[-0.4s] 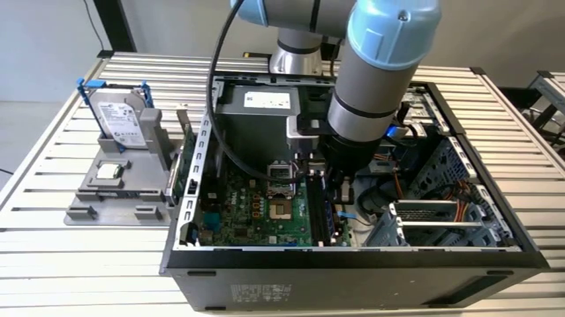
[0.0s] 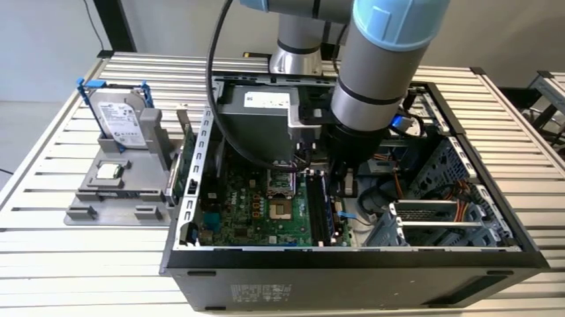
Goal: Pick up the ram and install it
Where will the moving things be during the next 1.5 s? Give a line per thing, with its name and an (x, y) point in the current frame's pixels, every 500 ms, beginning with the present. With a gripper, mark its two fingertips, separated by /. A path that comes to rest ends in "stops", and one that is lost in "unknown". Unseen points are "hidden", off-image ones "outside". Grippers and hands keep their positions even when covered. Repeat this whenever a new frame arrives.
gripper: (331, 192)/(331, 192) (334, 184)/(334, 184) (337, 176)/(337, 176) (338, 173)/(338, 173)

